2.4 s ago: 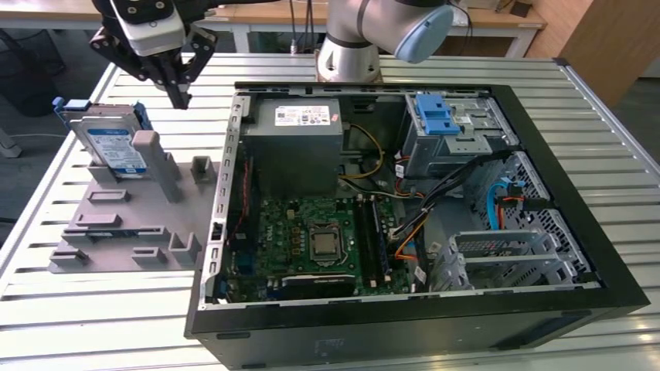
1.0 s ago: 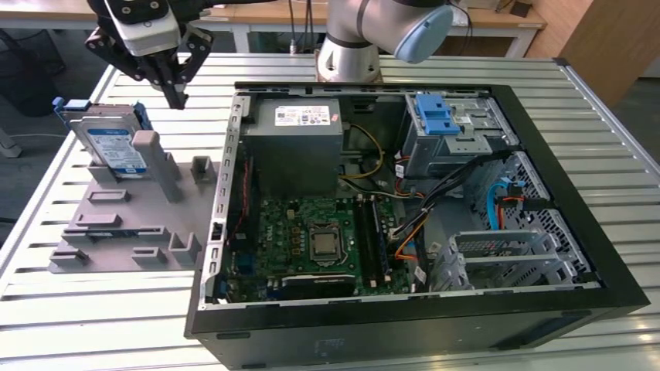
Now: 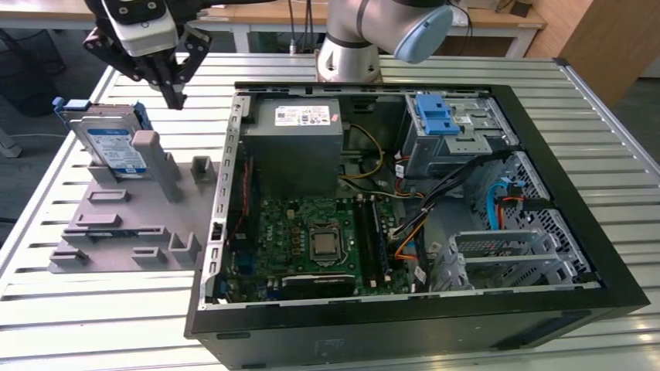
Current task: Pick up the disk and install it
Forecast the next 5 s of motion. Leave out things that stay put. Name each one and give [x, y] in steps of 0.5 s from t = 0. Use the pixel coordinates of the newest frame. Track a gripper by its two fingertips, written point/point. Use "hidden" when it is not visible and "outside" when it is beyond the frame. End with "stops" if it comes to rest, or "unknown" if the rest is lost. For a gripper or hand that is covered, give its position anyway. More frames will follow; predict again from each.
black robot gripper: [172, 108]/[179, 109] [170, 108]/[178, 109] [168, 108]/[176, 109] [164, 108]/[171, 109] [158, 107]/[166, 108] [152, 107]/[159, 107] [144, 107]/[151, 107] [136, 106]/[143, 107] [127, 105]/[134, 106] [112, 105]/[119, 106] [98, 104]/[105, 105]

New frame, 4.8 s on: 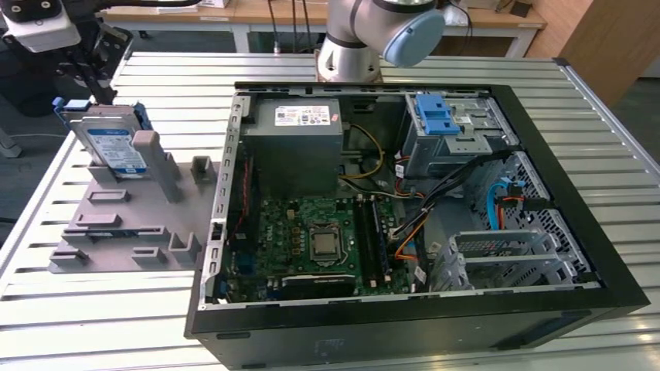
black robot gripper: [102, 104]/[109, 105] [91, 103]/[98, 104] [82, 103]/[89, 104] [76, 102]/[83, 103] [68, 101]/[75, 102] [62, 100]/[69, 101] stops

